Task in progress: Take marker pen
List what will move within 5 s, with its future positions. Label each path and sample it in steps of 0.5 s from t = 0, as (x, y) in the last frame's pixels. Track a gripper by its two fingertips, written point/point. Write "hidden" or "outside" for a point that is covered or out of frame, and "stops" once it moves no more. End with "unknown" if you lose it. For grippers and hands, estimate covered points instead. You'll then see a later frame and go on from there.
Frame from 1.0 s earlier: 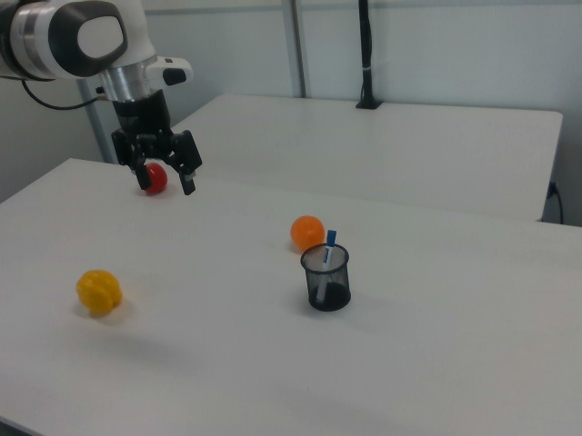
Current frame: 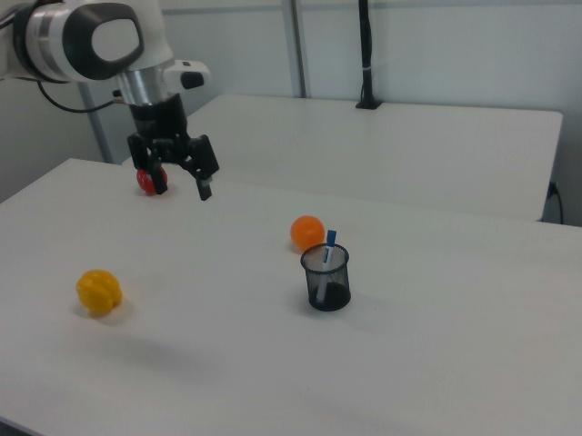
blue and white marker pen: (326, 266) (326, 266) (326, 266) (326, 266) (326, 266) (326, 264) (327, 245) (313, 229) (269, 217) (228, 212) (198, 237)
gripper: (207, 198)/(167, 193) (274, 206)/(233, 200) (332, 216)/(292, 210) (349, 232)/(314, 226) (346, 240)/(327, 235) (342, 237)/(331, 235) (341, 229)/(334, 228) (341, 184)/(334, 183) (318, 157)/(311, 155) (239, 181)/(233, 179) (187, 202)/(181, 201)

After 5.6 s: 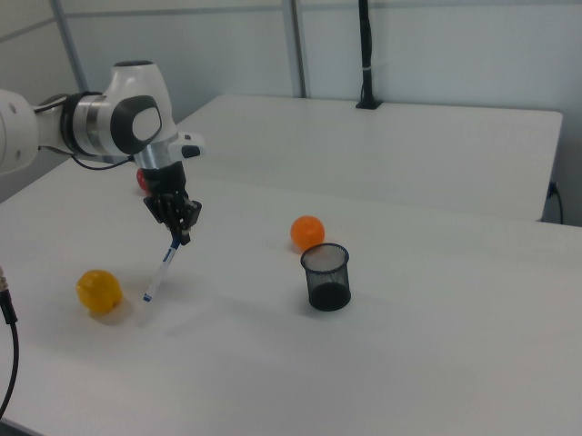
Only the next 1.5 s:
blue and white marker pen: (164, 267) (178, 284) (187, 295) (187, 295)
gripper: (187, 244)/(181, 242) (196, 243)/(173, 237) (199, 227)/(167, 220) (191, 190)/(154, 186)

